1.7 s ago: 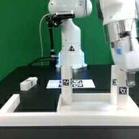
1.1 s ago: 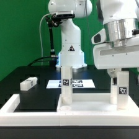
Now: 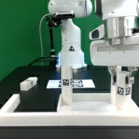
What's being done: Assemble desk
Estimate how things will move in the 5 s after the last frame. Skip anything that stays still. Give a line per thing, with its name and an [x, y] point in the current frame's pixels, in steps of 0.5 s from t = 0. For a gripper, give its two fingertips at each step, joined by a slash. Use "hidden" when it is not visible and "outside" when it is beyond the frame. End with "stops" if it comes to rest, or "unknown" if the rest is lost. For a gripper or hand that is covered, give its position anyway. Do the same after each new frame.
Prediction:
robot gripper: [116, 82]/[128, 84] [115, 81]/[131, 83] [115, 80]/[133, 82] [113, 82]/[137, 82] [110, 85]/[135, 83] [113, 84]/[127, 85] [116, 83]/[123, 85] [118, 82]/[122, 86] [114, 82]/[129, 86] [110, 83]/[135, 85] [111, 83]/[135, 83]

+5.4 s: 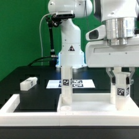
white desk leg: [122, 91] [123, 91] [124, 92] [120, 91] [118, 91] stops
white desk leg: [67, 85] [67, 85] [67, 84] [67, 81] [66, 83] stops
white desk top: [94, 105] [94, 105] [94, 104] [91, 102] [90, 104] stops
robot gripper: [114, 83]/[128, 84] [116, 82]/[124, 85] [119, 82]/[121, 86] [119, 82]/[117, 86] [118, 81]/[114, 88] [97, 65]/[94, 69] [85, 63]/[86, 65] [74, 61]/[78, 62] [62, 61]/[71, 59] [49, 64]/[66, 60] [36, 66]/[54, 62]

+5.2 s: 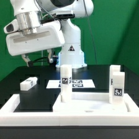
white desk leg: [29, 84] [29, 84] [29, 84] [29, 84] [29, 84] [29, 84] [29, 84] [29, 82] [29, 77] [29, 71] [27, 65]
robot gripper: [31, 67]/[50, 63] [23, 73]/[40, 70] [25, 75]/[42, 73] [20, 79]/[36, 78] [18, 83]/[35, 83] [20, 83]/[34, 84] [21, 83]/[33, 84] [22, 82]/[32, 83] [20, 76]/[31, 76] [20, 68]/[30, 69] [19, 61]/[30, 60]

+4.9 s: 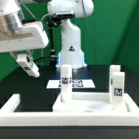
white desk leg: [28, 66] [25, 62] [30, 62] [57, 69] [52, 71] [54, 72] [56, 73] [58, 79] [59, 85] [59, 88] [61, 89]
white desk leg: [66, 83] [66, 83] [66, 83] [66, 83] [66, 83] [66, 83] [66, 83] [66, 83] [66, 83] [64, 83] [62, 83]
white desk leg: [115, 84] [115, 84] [115, 84] [115, 84] [115, 84] [115, 84] [115, 84] [115, 84] [115, 84] [112, 84] [109, 83]
robot gripper: [20, 62]/[30, 62] [17, 55]/[29, 55] [21, 51]/[35, 52] [48, 59]/[63, 59] [43, 59]/[58, 60] [45, 60]/[60, 61] [47, 62]/[62, 62] [49, 67]/[64, 68] [51, 74]/[66, 75] [51, 78]/[66, 79] [50, 79]/[69, 80]

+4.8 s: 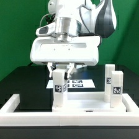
white desk leg: [117, 89] [117, 89] [117, 89] [117, 89] [117, 89] [118, 89] [119, 89] [119, 89] [120, 88] [121, 88] [121, 89]
white desk leg: [60, 89] [62, 88] [62, 88] [61, 88] [61, 88] [61, 88] [63, 88] [64, 89] [65, 89] stops
white desk top: [88, 103] [88, 103] [88, 103] [88, 103] [88, 103] [89, 103] [90, 103] [90, 103] [91, 103] stops
robot gripper: [52, 79]/[66, 80] [47, 79]/[73, 80] [47, 79]/[73, 80] [47, 79]/[73, 80] [47, 79]/[73, 79] [50, 79]/[69, 79] [54, 79]/[65, 80] [57, 79]/[70, 82] [61, 80]/[75, 83] [58, 80]/[79, 82] [58, 81]/[78, 82]

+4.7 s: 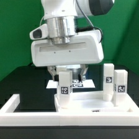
white desk leg: [121, 88] [122, 89] [123, 90] stops
white desk leg: [62, 84] [64, 85] [66, 85] stops
white desk leg: [108, 82] [111, 83] [114, 84] [116, 84] stops
white desk top: [91, 103] [92, 103] [93, 104] stops
robot gripper: [56, 81]/[81, 81] [60, 81]/[76, 82] [63, 82]/[70, 84] [64, 81]/[70, 86] [63, 81]/[75, 86] [58, 82]/[79, 84] [60, 82]/[75, 84] [65, 82]/[72, 85] [76, 83]/[71, 87] [66, 82]/[74, 85] [55, 81]/[77, 82]

